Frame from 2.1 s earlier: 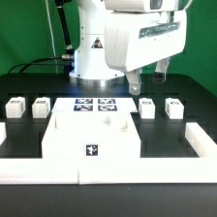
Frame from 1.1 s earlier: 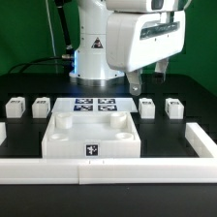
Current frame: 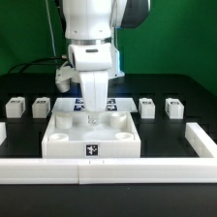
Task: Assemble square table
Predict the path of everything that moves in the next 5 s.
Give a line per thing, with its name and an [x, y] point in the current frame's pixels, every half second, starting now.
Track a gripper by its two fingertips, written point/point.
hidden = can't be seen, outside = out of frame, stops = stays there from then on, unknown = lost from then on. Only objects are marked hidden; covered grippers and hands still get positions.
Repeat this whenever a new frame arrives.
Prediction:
white square tabletop: [91, 136] [91, 136] [95, 136] [107, 138] [121, 141] [153, 146] stops
gripper: [94, 121]/[90, 110] [92, 123]/[89, 114] [90, 119]/[90, 118] [90, 119]/[90, 118] [121, 124]/[121, 123] [144, 129]/[144, 128] [144, 131]/[143, 126] [146, 135]/[141, 122] [145, 136]/[141, 122] [154, 114]/[155, 103] [175, 106]/[187, 97]

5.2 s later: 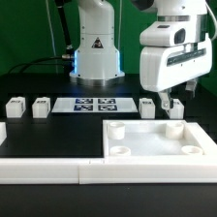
white table leg with tags: [174, 108] [174, 108] [174, 108] [174, 108] [174, 108] [174, 108] [174, 108] [177, 108] [180, 108] [180, 97] [181, 84]
gripper: [171, 108]/[188, 100] [176, 104]/[204, 99] [175, 103]/[204, 100] [165, 101]/[193, 100] [162, 100]/[190, 99] [166, 103]/[194, 104] [167, 106]/[194, 108] [169, 106]/[191, 108] [174, 107]/[186, 108] [168, 90]/[180, 90] [162, 67]/[176, 67]

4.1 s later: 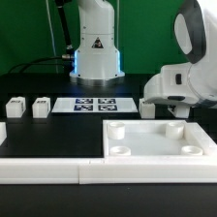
white table leg with tags: [180, 107] [180, 94] [181, 81] [183, 75] [190, 80] [197, 85] [192, 91] [184, 98] [197, 113] [194, 119] [195, 121]
gripper: [174, 107]/[186, 108] [166, 80]/[179, 81] [162, 67]/[176, 67] [173, 72]/[189, 71] [176, 78]/[192, 76] [189, 80]/[206, 78] [167, 85]/[184, 84] [167, 91]/[185, 90] [187, 106]/[204, 104] [184, 112]/[202, 110] [186, 113]/[203, 112]

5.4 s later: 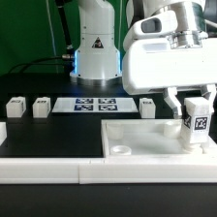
white table leg with tags: [196, 125] [196, 126] [195, 128] [195, 129] [195, 129] [195, 129] [194, 129] [193, 129] [193, 130] [195, 131] [196, 131]
gripper: [186, 117]/[203, 116] [183, 122]/[204, 120] [174, 123]/[212, 120] [174, 123]/[212, 120] [176, 116]/[215, 112] [176, 122]/[215, 116] [186, 122]/[209, 119] [184, 122]/[204, 122] [183, 120]/[199, 125] [189, 118]/[196, 124] [183, 115]/[215, 124]

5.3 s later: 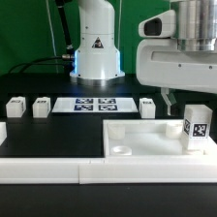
gripper: [179, 116]/outside [177, 120]/outside [187, 120]/[207, 122] [189, 119]/[201, 124] [190, 120]/[196, 126] [177, 120]/[214, 126] [172, 122]/outside [180, 122]/[210, 122] [183, 121]/[200, 124] [188, 120]/[194, 126] [185, 118]/[201, 128]

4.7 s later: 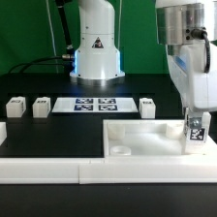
gripper: [191, 120]/[195, 126] [180, 118]/[213, 128] [174, 121]/outside [185, 124]/[211, 125] [187, 122]/[204, 127] [195, 123]/[202, 130] [201, 123]/[200, 130] [197, 120]/[206, 134] [189, 121]/[215, 133] [171, 126]/[215, 129] [179, 127]/[206, 129]

